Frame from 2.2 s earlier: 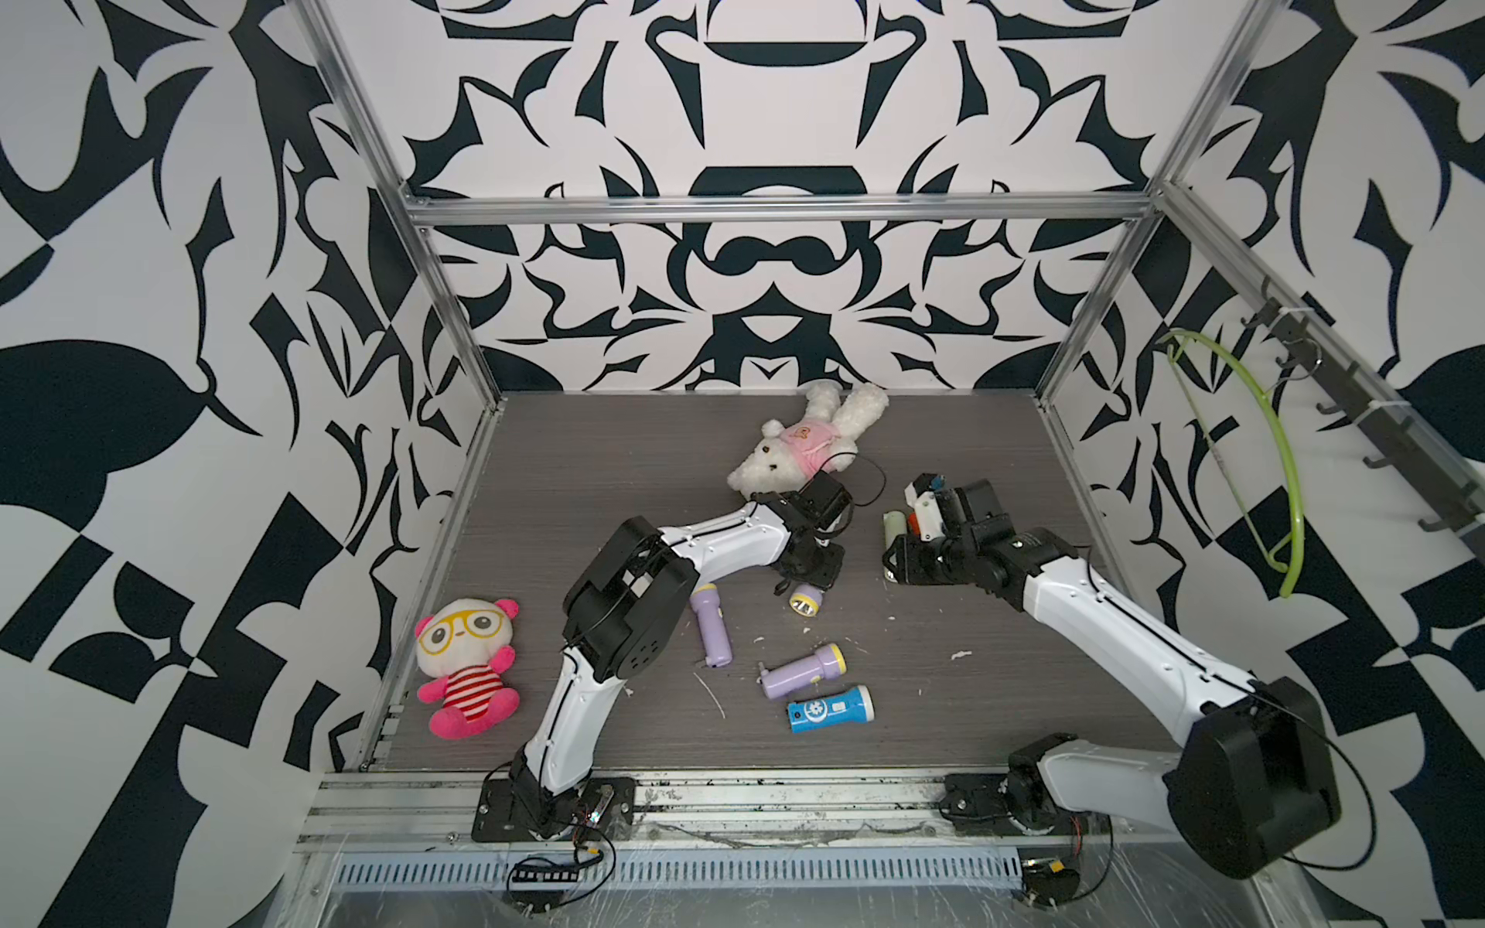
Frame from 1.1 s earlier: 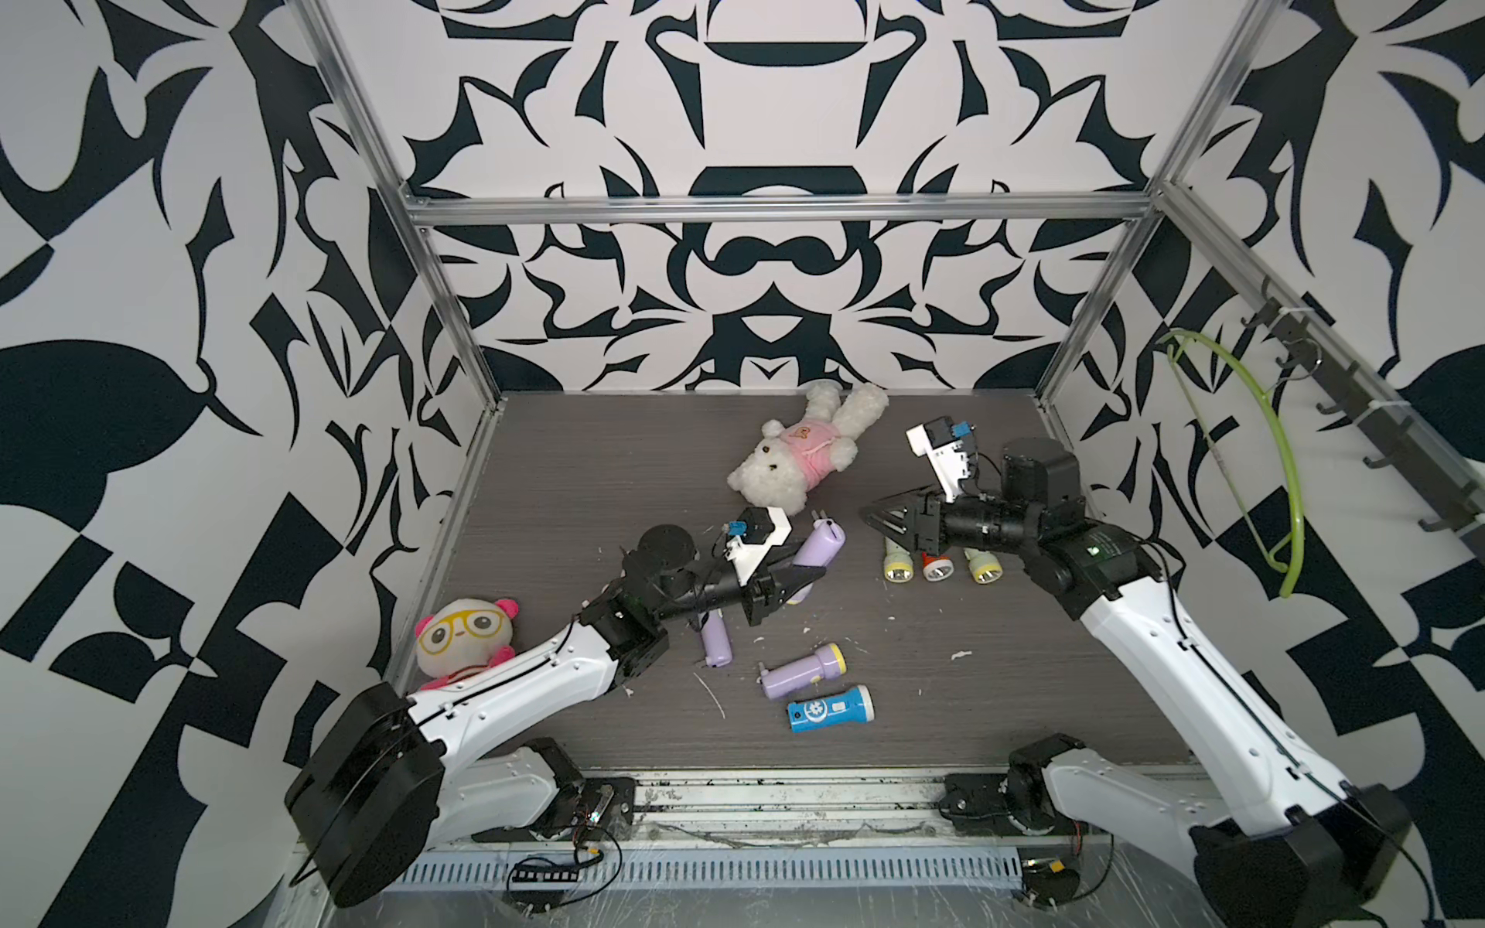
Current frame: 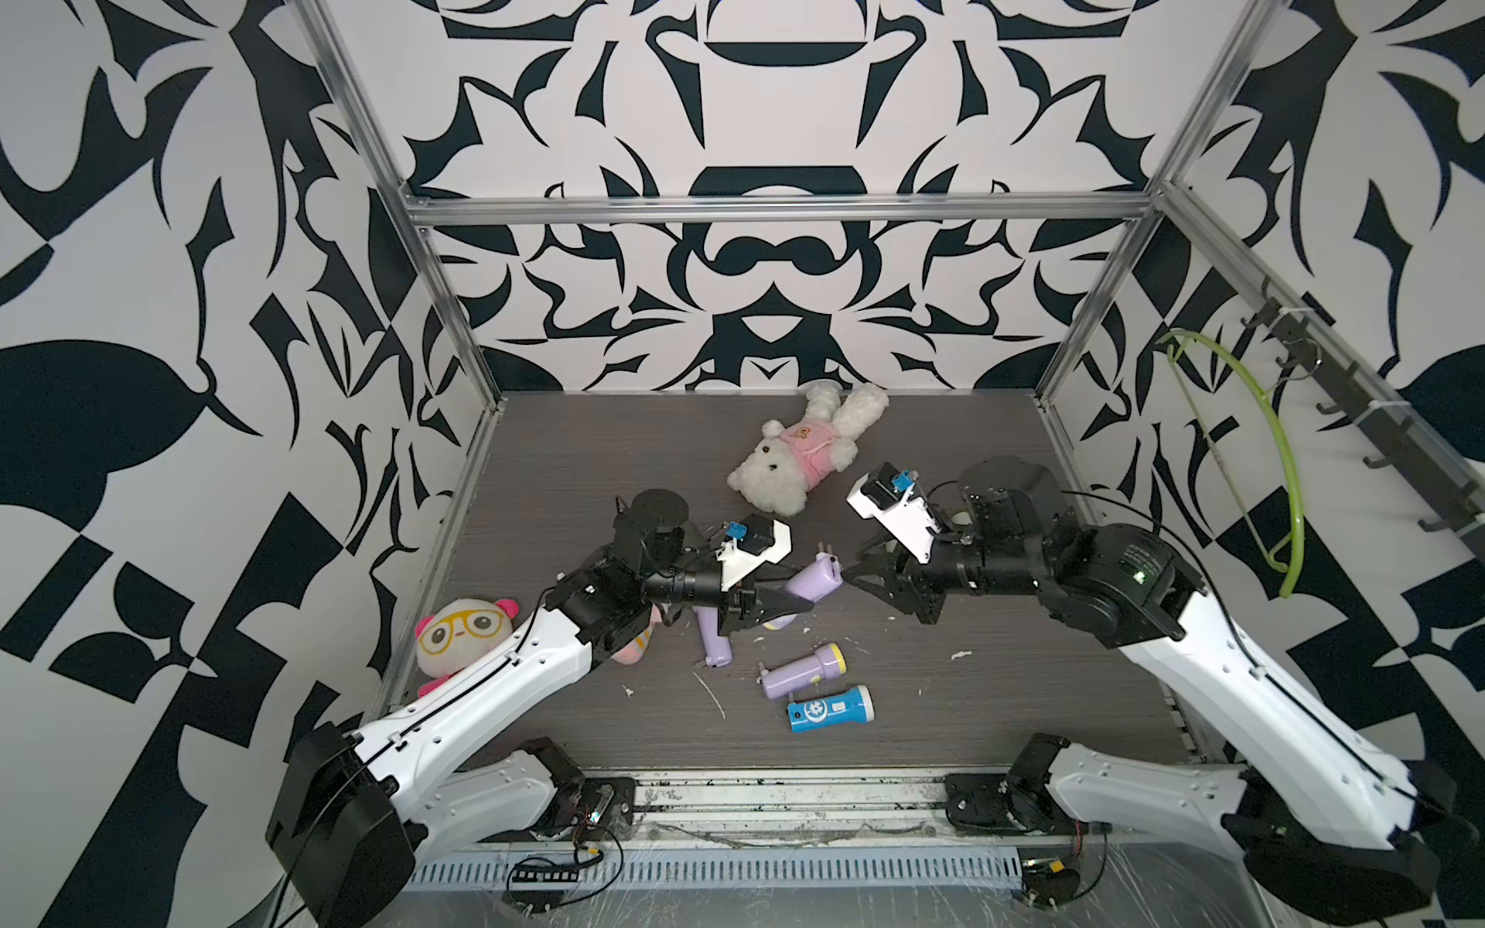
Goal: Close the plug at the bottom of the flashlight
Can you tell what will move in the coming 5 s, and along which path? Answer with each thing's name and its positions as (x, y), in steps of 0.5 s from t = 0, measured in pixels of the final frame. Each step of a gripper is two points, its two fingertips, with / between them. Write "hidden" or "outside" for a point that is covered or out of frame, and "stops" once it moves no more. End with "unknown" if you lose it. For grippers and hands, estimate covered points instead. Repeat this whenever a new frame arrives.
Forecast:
right gripper: (842, 571)/(845, 578) (837, 580)/(839, 587) (831, 589)/(833, 596) (826, 596)/(828, 603) (827, 594)/(829, 601) (831, 583)/(833, 590) (835, 573)/(837, 580) (832, 575)/(834, 582) stops

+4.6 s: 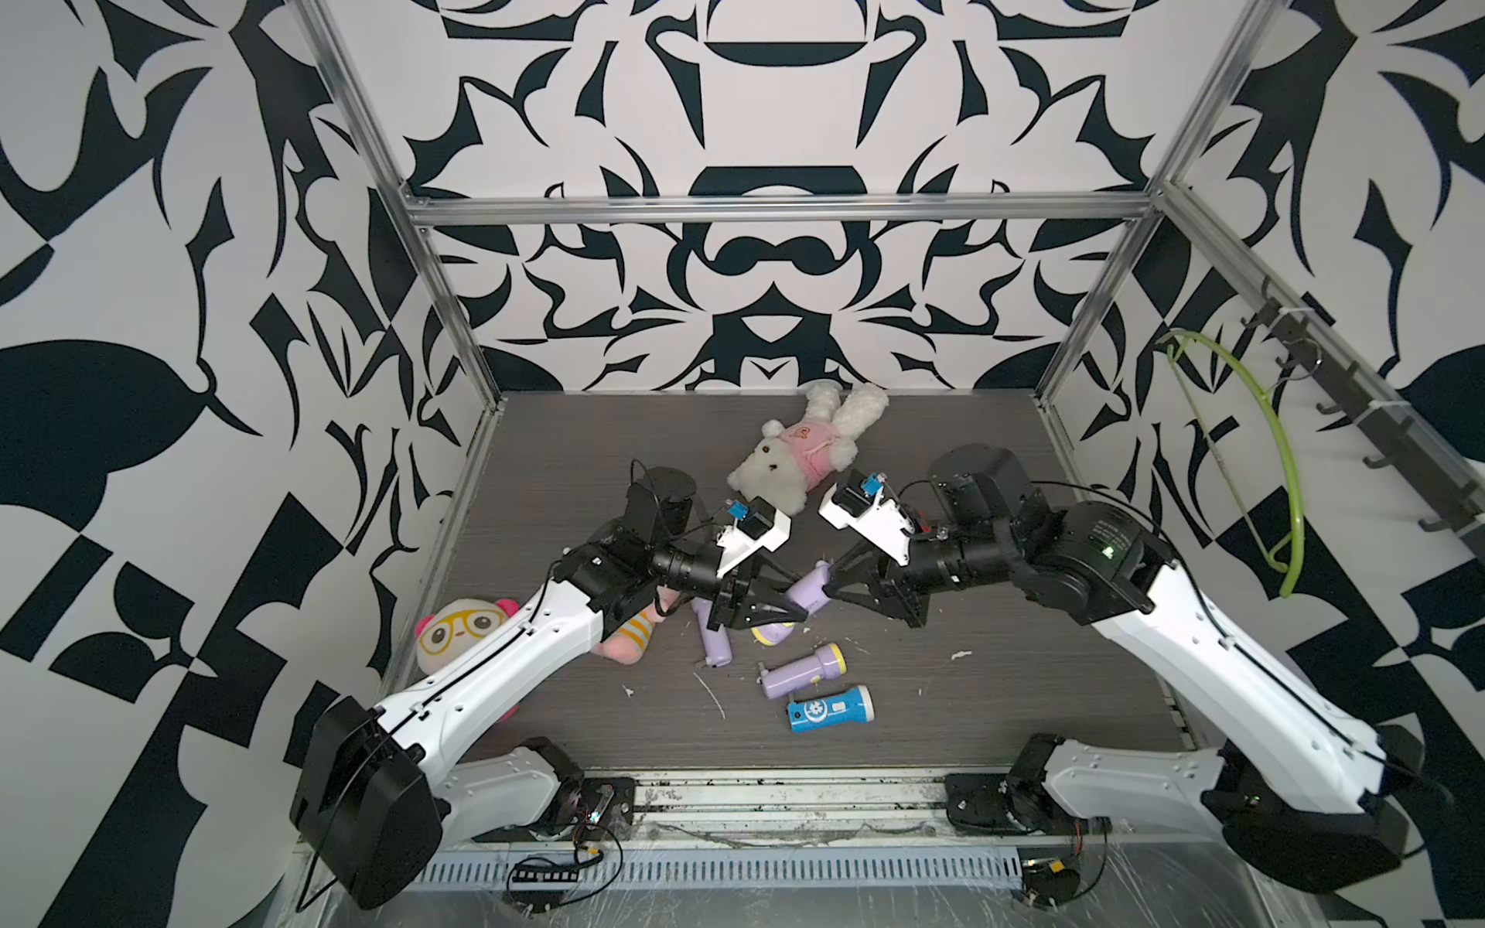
purple flashlight with yellow head: (791, 603) (791, 603) (791, 599) (789, 597) (789, 598) (791, 599) (792, 600) (792, 583) (790, 532) (817, 538) (845, 543)
left gripper: (787, 596)/(805, 615) (787, 596)/(805, 615) (784, 594)/(805, 612) (782, 590)/(803, 609) (782, 591)/(803, 610) (782, 592)/(803, 610) (782, 593)/(801, 613) (783, 576)/(802, 593) (782, 524)/(806, 535) (807, 532)/(833, 540) (832, 540)/(859, 545)
right gripper: (824, 585)/(826, 592) (824, 582)/(826, 589) (819, 580)/(821, 587) (817, 574)/(819, 581) (819, 573)/(821, 580) (841, 549)/(844, 556) (866, 518)/(869, 525) (867, 517)/(870, 525) (894, 510)/(899, 520) (910, 520)/(915, 530) (926, 530)/(931, 541)

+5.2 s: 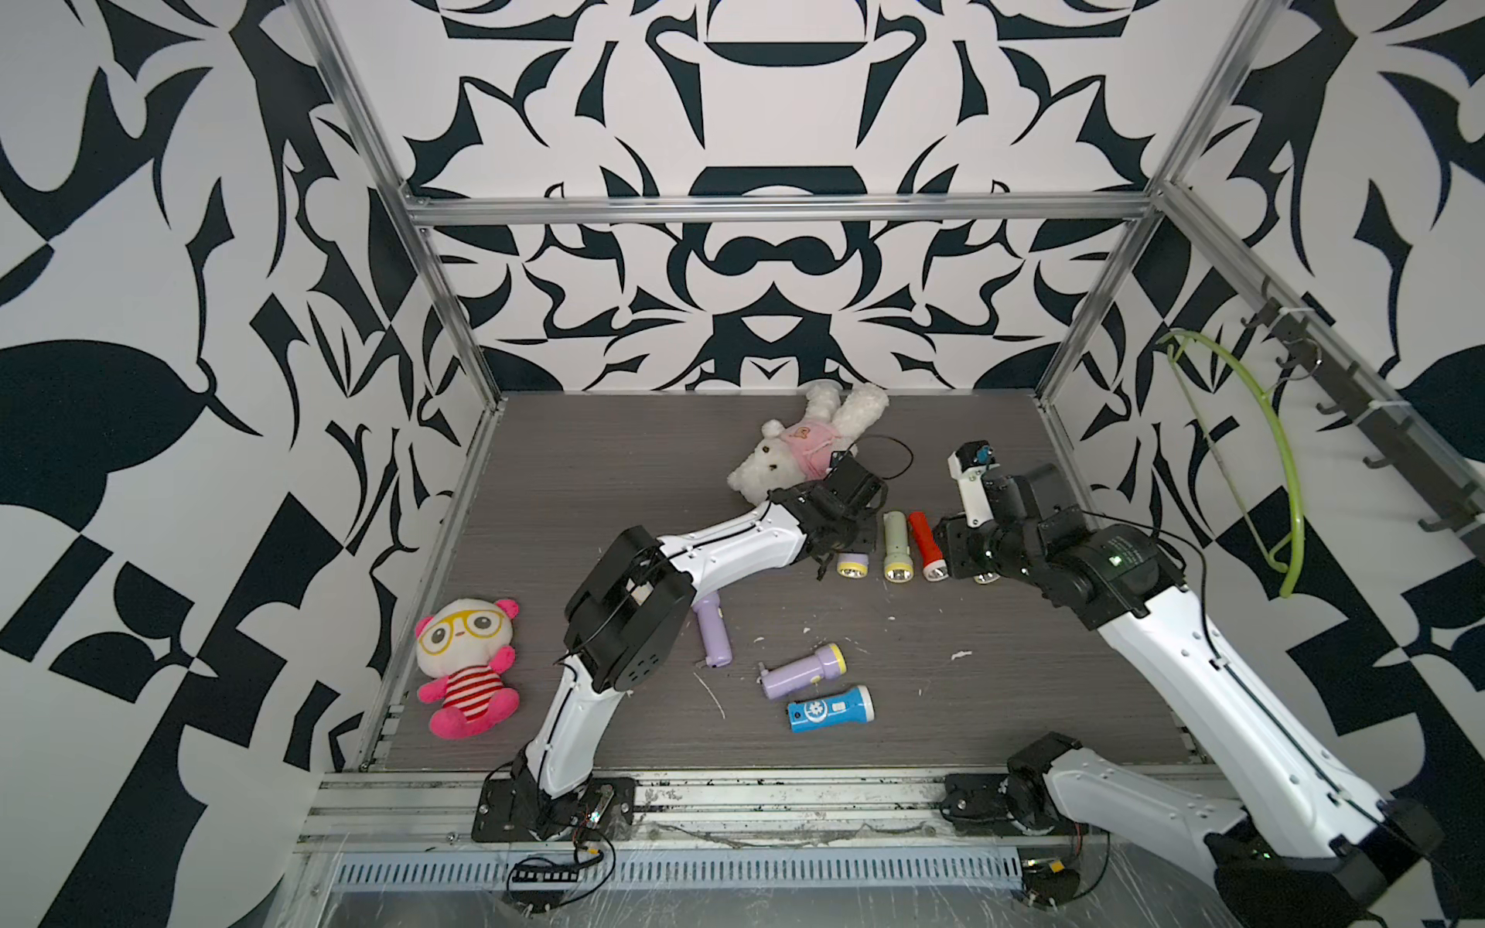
left gripper: (842, 543)/(870, 548) (847, 552)/(877, 554) (845, 552)/(879, 554) (831, 554)/(872, 559) (794, 557)/(831, 561) (715, 603)/(754, 608) (693, 629)/(733, 634) (685, 640)/(724, 645) (697, 640)/(735, 645) (711, 640)/(745, 647) (726, 640)/(755, 648)
right gripper: (933, 534)/(937, 545) (933, 536)/(937, 548) (933, 536)/(937, 548) (933, 538)/(937, 550) (926, 541)/(931, 552) (854, 592)/(861, 601) (838, 605)/(845, 614) (838, 609)/(845, 618) (840, 603)/(847, 612) (850, 601)/(857, 611) (860, 600)/(867, 609)

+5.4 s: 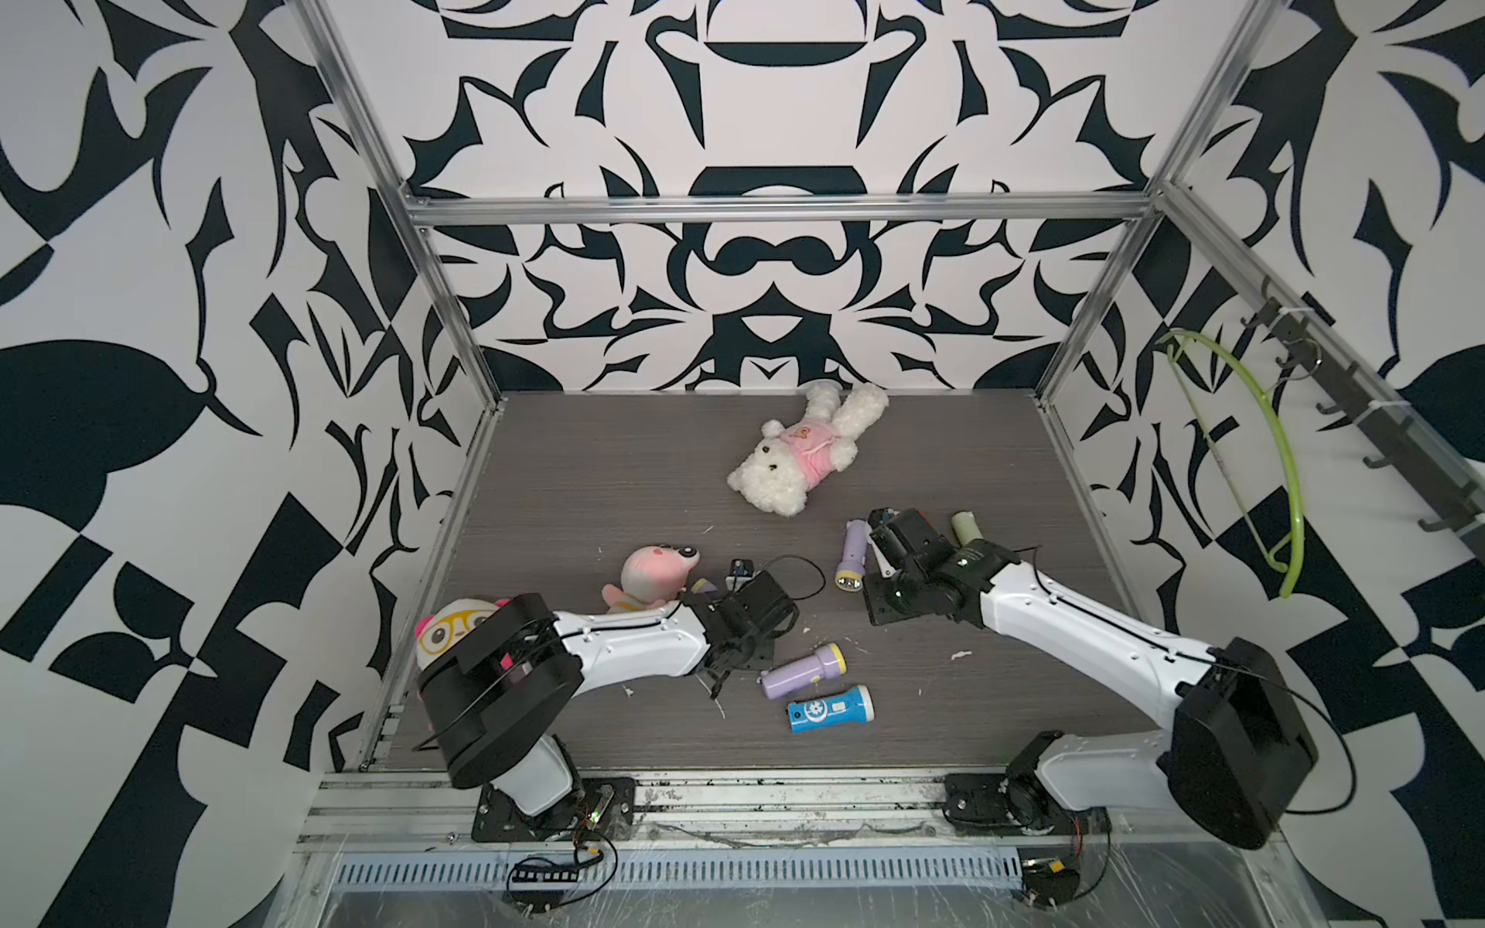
purple flashlight with yellow head: hidden hidden hidden (746, 590) (750, 593) (755, 602) (758, 604) (758, 588) (765, 595) (761, 613) (757, 632)
left gripper: (738, 640)/(763, 650) (770, 603)/(796, 612) (761, 587)/(785, 601) (747, 583)/(768, 601) (748, 586)/(769, 604) (752, 590)/(773, 609) (753, 591)/(775, 609) (751, 580)/(775, 595) (756, 592)/(781, 602) (754, 607)/(779, 621) (753, 622)/(777, 640)
right gripper: (868, 599)/(875, 608) (886, 594)/(893, 603) (887, 594)/(894, 603) (889, 594)/(896, 603) (891, 594)/(898, 603) (891, 594)/(898, 603) (890, 593)/(897, 603) (881, 587)/(887, 597) (853, 571)/(858, 581) (828, 575)/(829, 586) (802, 578)/(801, 591)

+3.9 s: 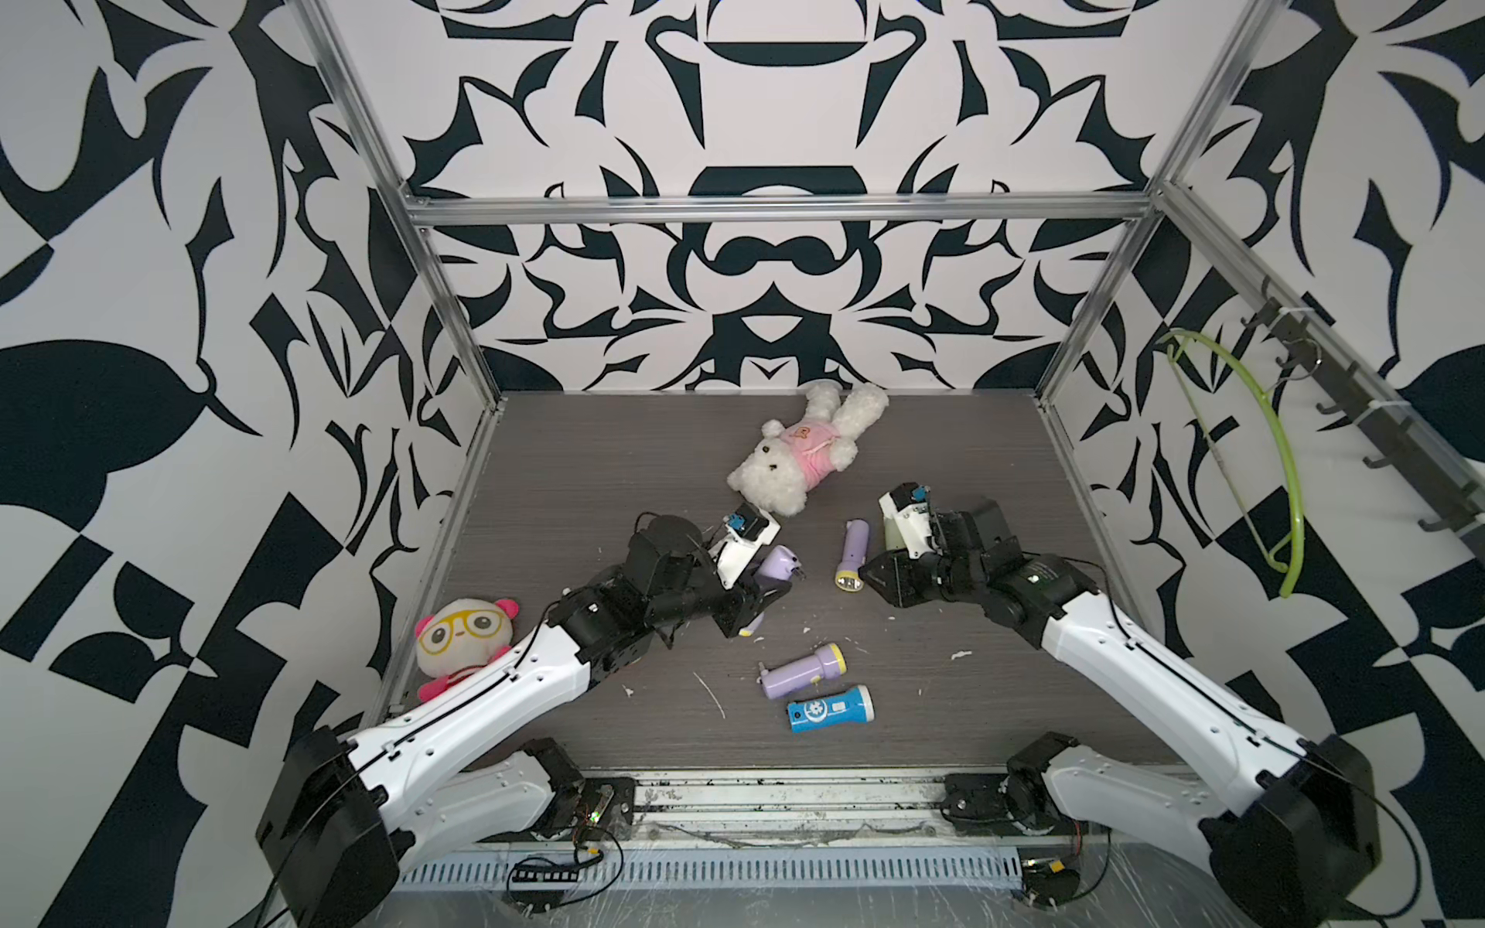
purple flashlight with yellow head: (766, 592) (762, 610) (757, 628) (754, 643) (754, 644) (754, 646) stops
left gripper: (756, 589)/(782, 599) (755, 604)/(780, 618) (753, 619)/(777, 637) (752, 631)/(776, 652) (752, 632)/(777, 653) (752, 633)/(777, 656) stops
right gripper: (858, 571)/(863, 580) (833, 574)/(835, 585) (807, 577)/(807, 590) (786, 583)/(784, 597) (785, 596)/(783, 610) (786, 601)/(786, 615) (784, 613)/(785, 627) stops

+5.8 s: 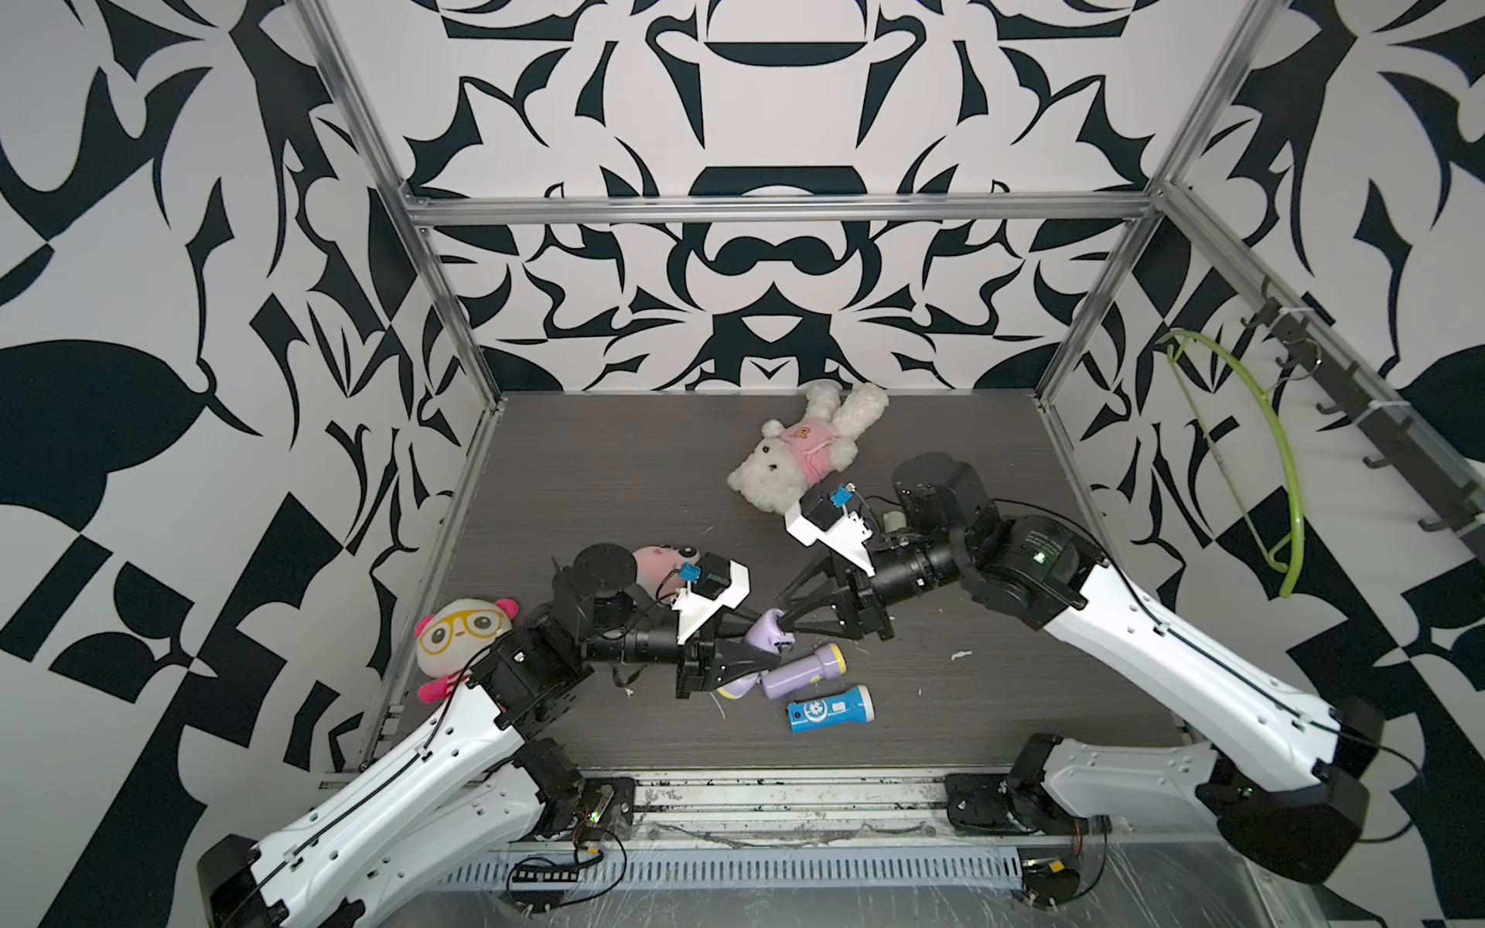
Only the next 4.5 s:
purple flashlight with yellow head: (754, 654) (753, 656) (752, 659) (752, 654) (759, 610) (775, 571) (796, 578) (815, 572) (817, 563) (813, 558)
left gripper: (749, 640)/(777, 664) (749, 640)/(777, 664) (749, 643)/(777, 666) (749, 640)/(775, 664) (759, 596)/(784, 610) (773, 555)/(801, 563) (787, 561)/(817, 566) (802, 561)/(830, 566) (803, 554)/(831, 559) (801, 548)/(829, 553)
right gripper: (777, 615)/(780, 626) (774, 615)/(777, 625) (770, 610)/(773, 619) (763, 589)/(766, 596) (861, 531)/(868, 541) (916, 578)/(923, 588) (935, 596)/(942, 606) (939, 608)/(946, 617) stops

